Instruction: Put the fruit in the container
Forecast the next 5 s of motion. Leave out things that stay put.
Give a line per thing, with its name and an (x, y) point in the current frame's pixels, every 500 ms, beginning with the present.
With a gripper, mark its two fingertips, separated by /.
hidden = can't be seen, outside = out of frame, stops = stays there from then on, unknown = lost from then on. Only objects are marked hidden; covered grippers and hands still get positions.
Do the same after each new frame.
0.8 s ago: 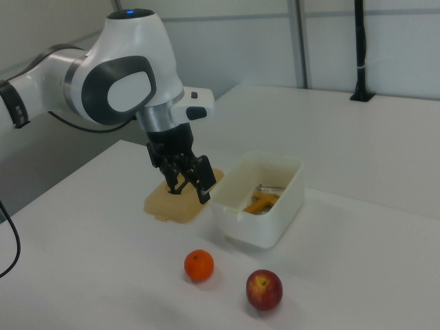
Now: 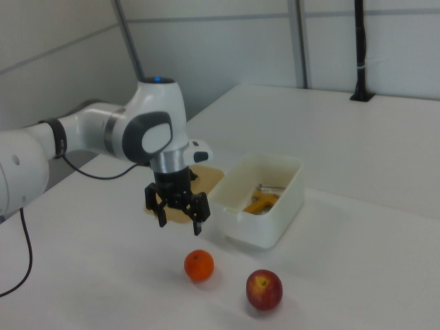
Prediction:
orange: (199, 265) (199, 265) (199, 265) (218, 217) (235, 200) (250, 206) (265, 212) hidden hidden hidden hidden
red apple: (264, 290) (264, 290) (264, 290) (264, 290) (264, 290) (264, 290) (264, 290) (267, 291) (272, 292) (281, 293) (290, 294)
gripper: (197, 233)/(165, 226) (205, 257)/(174, 254) (211, 267)/(185, 265) (227, 225)/(202, 222) (248, 186)/(224, 180) (259, 183)/(231, 174) (248, 232)/(215, 225) (265, 281)/(230, 277) (281, 297)/(253, 293) (274, 300)/(260, 298) (294, 293)/(260, 288)

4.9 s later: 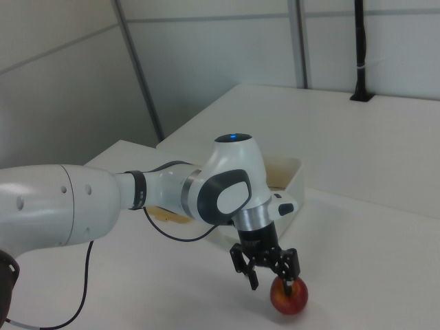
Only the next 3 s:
red apple: (289, 294) (295, 293) (295, 279) (287, 248) (272, 229) (256, 212) (245, 199)
gripper: (288, 293)/(258, 289) (311, 296)/(273, 291) (316, 297)/(280, 293) (309, 263)/(276, 259) (266, 193)/(240, 185) (246, 178)/(223, 164) (218, 190)/(196, 177)

